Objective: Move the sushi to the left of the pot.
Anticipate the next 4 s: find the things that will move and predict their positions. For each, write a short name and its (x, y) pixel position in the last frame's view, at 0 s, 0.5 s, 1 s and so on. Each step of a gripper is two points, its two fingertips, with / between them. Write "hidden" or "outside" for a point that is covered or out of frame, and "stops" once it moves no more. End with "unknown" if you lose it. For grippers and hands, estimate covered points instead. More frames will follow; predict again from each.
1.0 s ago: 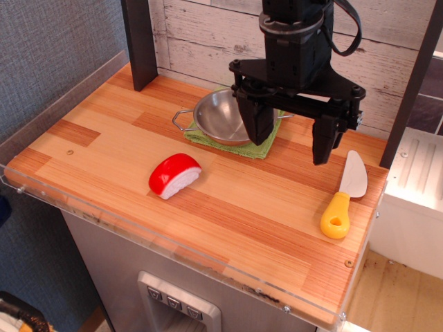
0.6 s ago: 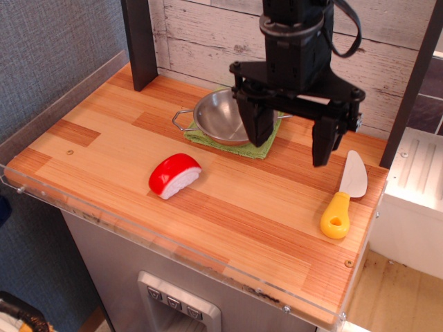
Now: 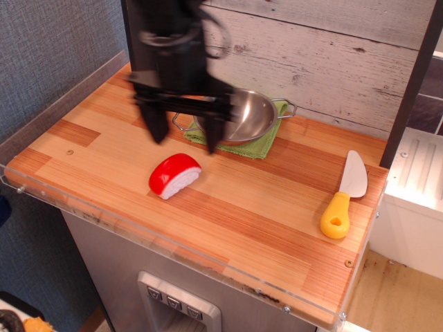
red and white sushi: (175, 176) (175, 176) (176, 176) (164, 161) (118, 110) (135, 106) (150, 102) stops
black robot gripper: (159, 142)/(211, 153) (152, 158)/(196, 176) (161, 175)/(201, 195) (149, 162)/(179, 176) (104, 111)/(134, 123) (121, 107)/(148, 117) (133, 104)/(162, 114) (121, 99)/(161, 110) (111, 80)/(161, 91)

